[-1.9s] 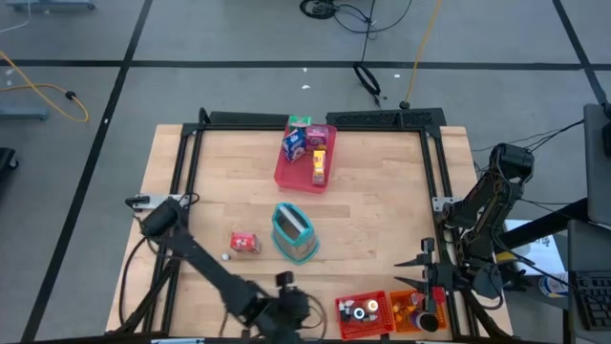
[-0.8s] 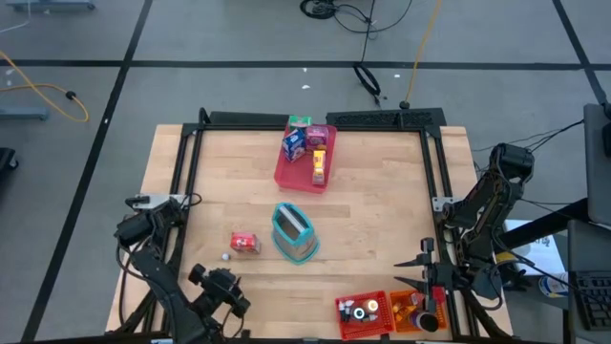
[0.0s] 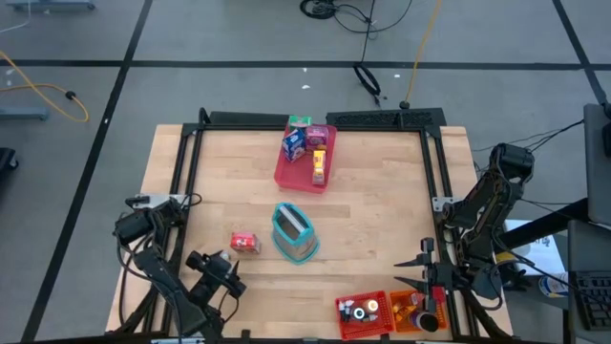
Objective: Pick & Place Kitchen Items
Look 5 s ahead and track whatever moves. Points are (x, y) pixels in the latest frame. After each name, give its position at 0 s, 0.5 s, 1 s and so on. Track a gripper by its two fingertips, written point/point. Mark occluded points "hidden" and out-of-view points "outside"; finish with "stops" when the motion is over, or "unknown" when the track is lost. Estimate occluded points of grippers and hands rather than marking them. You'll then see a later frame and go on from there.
red carton: (245, 243) (245, 240) (249, 236) (253, 233) (251, 217) (250, 179) (271, 170) (285, 154) (294, 149) (299, 152) (304, 156)
robot's left gripper: (220, 247)/(235, 257) (222, 236)/(237, 246) (236, 231)/(246, 240) (243, 236)/(243, 236) (238, 228)/(238, 228) (240, 183)/(240, 183) (257, 180)/(257, 180) (274, 160)/(274, 160) (285, 152)/(285, 152) (293, 154)/(294, 154) (292, 151)/(296, 157)
robot's right gripper: (394, 276)/(394, 266) (394, 276)/(394, 266) (394, 276)/(394, 266) (394, 276)/(394, 266) (394, 276)/(394, 266) (394, 275)/(394, 265) (389, 269)/(390, 259) (386, 265)/(388, 255) stops

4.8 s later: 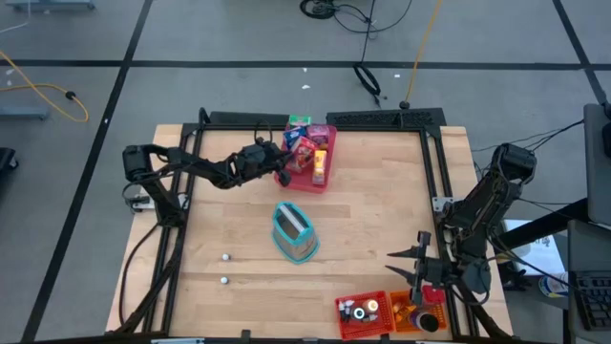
robot's left gripper: (292, 152)/(295, 155) (290, 145)/(297, 154) (270, 164)/(276, 174) (255, 205)/(258, 216) (248, 239)/(252, 251) (245, 243)/(250, 253) (242, 244)/(247, 254) (240, 247)/(245, 255) (242, 251)/(243, 253) (246, 248)/(247, 250) (278, 279)/(278, 281)

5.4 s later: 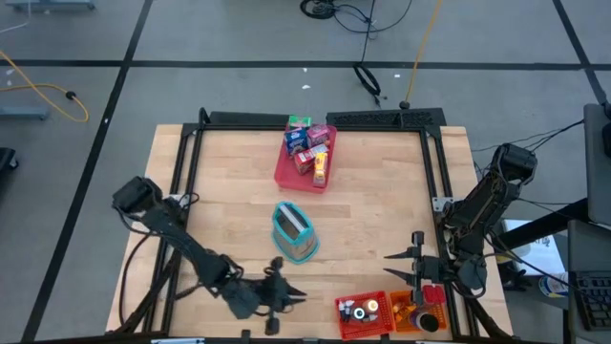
robot's left gripper: (306, 297)/(306, 300) (340, 312)/(339, 314) (358, 314)/(358, 316) (364, 314)/(364, 316) (365, 310)/(364, 315) (365, 308)/(363, 319) (340, 309)/(339, 320) (295, 289)/(298, 299) (245, 278)/(250, 287) (227, 267)/(232, 274) (220, 264)/(231, 273)

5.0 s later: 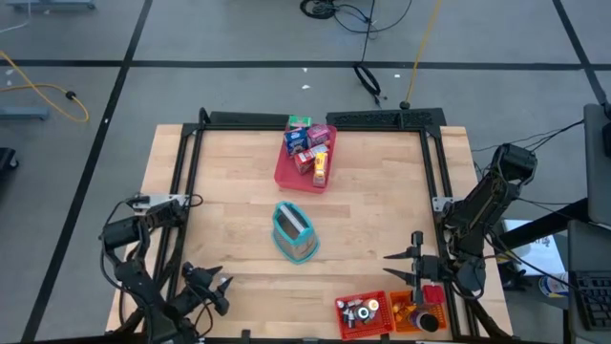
small white-capped bottle: (224, 280) (224, 280) (225, 279) (232, 281) (258, 288) (290, 296) (328, 311) hidden hidden hidden hidden
robot's left gripper: (220, 264)/(231, 273) (223, 264)/(236, 275) (230, 270)/(233, 273) (234, 273)/(237, 276) (275, 288)/(276, 292) (315, 296)/(315, 299) (339, 311)/(339, 315) (363, 314)/(363, 318) (363, 313)/(363, 317) (364, 304)/(364, 319) (352, 297)/(350, 313)

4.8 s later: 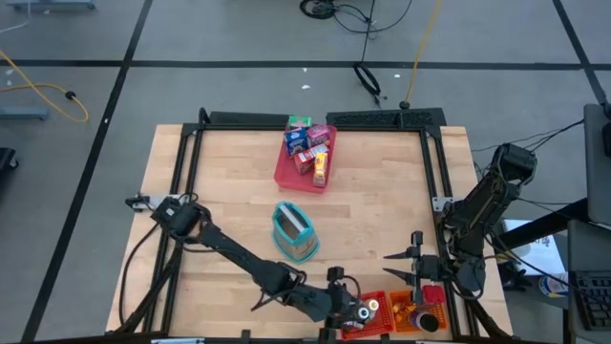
robot's left gripper: (360, 304)/(359, 320) (334, 272)/(332, 289) (281, 199)/(282, 215) (249, 174)/(252, 186) (244, 177)/(247, 188) (244, 182)/(247, 192) stops
robot's right gripper: (383, 267)/(384, 258) (393, 252)/(392, 242) (404, 212)/(405, 203) (405, 208)/(406, 201) (390, 213)/(391, 209) (376, 206)/(376, 203) (374, 204)/(374, 201) (374, 203)/(374, 200) (382, 194)/(382, 192) stops

